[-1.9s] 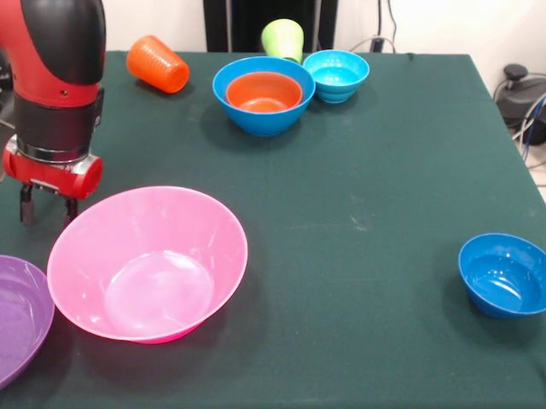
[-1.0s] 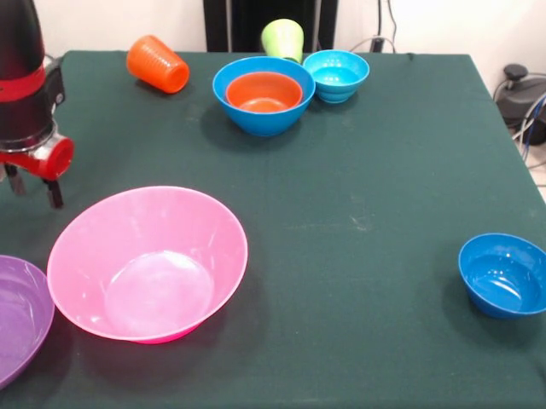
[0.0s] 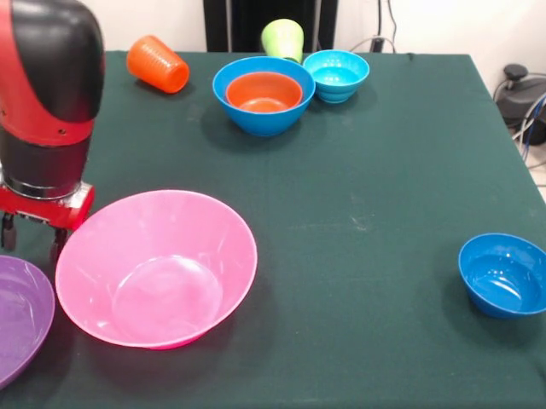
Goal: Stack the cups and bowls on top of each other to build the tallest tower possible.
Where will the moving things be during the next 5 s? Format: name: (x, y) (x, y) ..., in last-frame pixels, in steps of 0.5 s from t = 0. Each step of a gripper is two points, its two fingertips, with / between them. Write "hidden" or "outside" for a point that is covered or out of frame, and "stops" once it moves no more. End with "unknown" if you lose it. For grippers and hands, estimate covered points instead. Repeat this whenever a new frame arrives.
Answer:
large pink bowl: (156, 269) (158, 271) (159, 272) (159, 272) (159, 272) (159, 272) (187, 277) (220, 283) (228, 285) (235, 286) (251, 290)
shallow purple bowl: (0, 324) (0, 324) (0, 324) (0, 324) (0, 324) (0, 307) (19, 285) (50, 278) (58, 278) (69, 277) (82, 275)
gripper: (54, 259)/(20, 250) (35, 261)/outside (26, 252)/outside (9, 246)/outside (5, 255)/outside (30, 269)/outside (76, 277)/(40, 265) (116, 284)/(80, 273) (121, 281)/(86, 271) (126, 277)/(91, 266) (149, 277)/(114, 267)

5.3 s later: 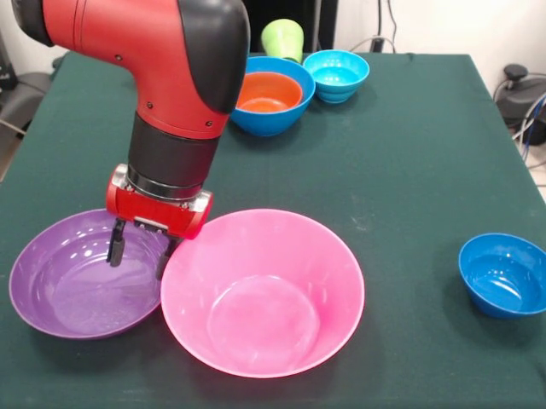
large pink bowl: (263, 293) (263, 293) (274, 296) (299, 302) (316, 308) (323, 303) (329, 297) stops
shallow purple bowl: (90, 274) (90, 274) (103, 273) (133, 271) (157, 265) (119, 256) (68, 245) (48, 233) (46, 245) stops
gripper: (159, 277)/(125, 266) (159, 277)/(125, 266) (164, 275)/(129, 264) (202, 276)/(169, 264) (216, 277)/(184, 265) (180, 284)/(150, 271) (74, 248)/(48, 234) (28, 254)/outside (25, 289)/outside (16, 284)/outside outside

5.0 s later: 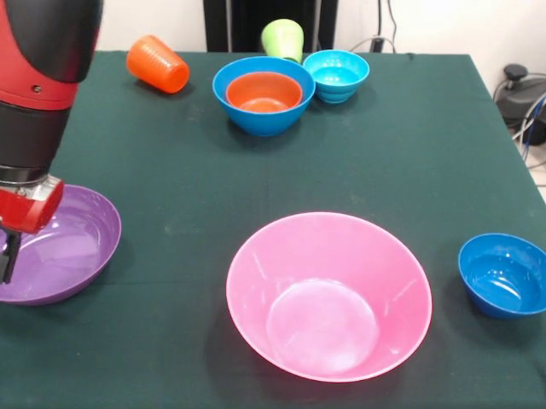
gripper: outside (7, 264)/outside (55, 265)/(18, 252) (79, 266)/(43, 254) (82, 263)/(47, 251) (86, 242)/(52, 230) (84, 215)/(48, 202) (73, 212)/(36, 199) (87, 224)/(49, 210) (115, 230)/(78, 217) (90, 229)/(56, 216)

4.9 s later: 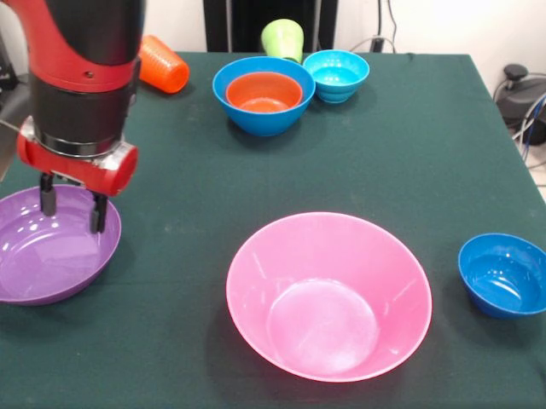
gripper: (90, 229)/(56, 216) (79, 230)/(44, 216) (84, 230)/(48, 216) (80, 229)/(44, 214) (81, 224)/(45, 210) (85, 227)/(48, 212) (85, 228)/(48, 213) (83, 228)/(47, 213) (65, 217)/(27, 201) (61, 206)/(22, 189) (108, 235)/(70, 217)

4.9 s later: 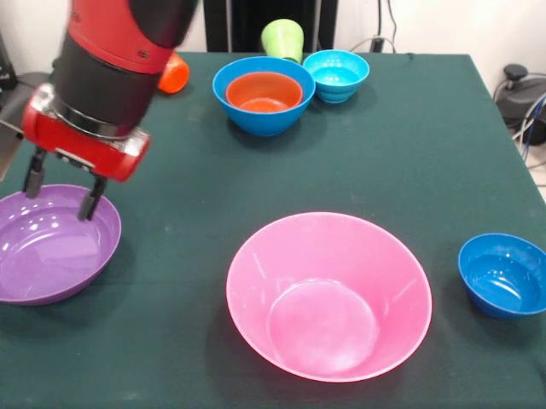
shallow purple bowl: (46, 245) (45, 244) (39, 243) (23, 242) (22, 242) (22, 242) (22, 242) (22, 242) (22, 242) (47, 232) (62, 234)
gripper: (82, 218)/(43, 201) (130, 248)/(95, 231) (118, 237)/(89, 220) (103, 235)/(76, 218) (100, 249)/(72, 233) (99, 252)/(71, 235) (100, 252)/(72, 236) (103, 254)/(75, 237) (115, 272)/(86, 256) (124, 302)/(96, 287) (116, 310)/(88, 295)

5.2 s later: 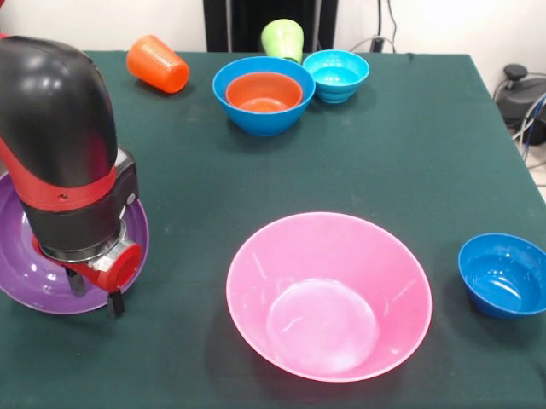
gripper: (114, 312)/(87, 296) (111, 315)/(83, 299) (112, 314)/(84, 299) (112, 314)/(84, 299) (115, 308)/(86, 292) (114, 263)/(82, 246) (89, 256)/(55, 238) outside outside (68, 295)/(31, 280) (98, 279)/(64, 266)

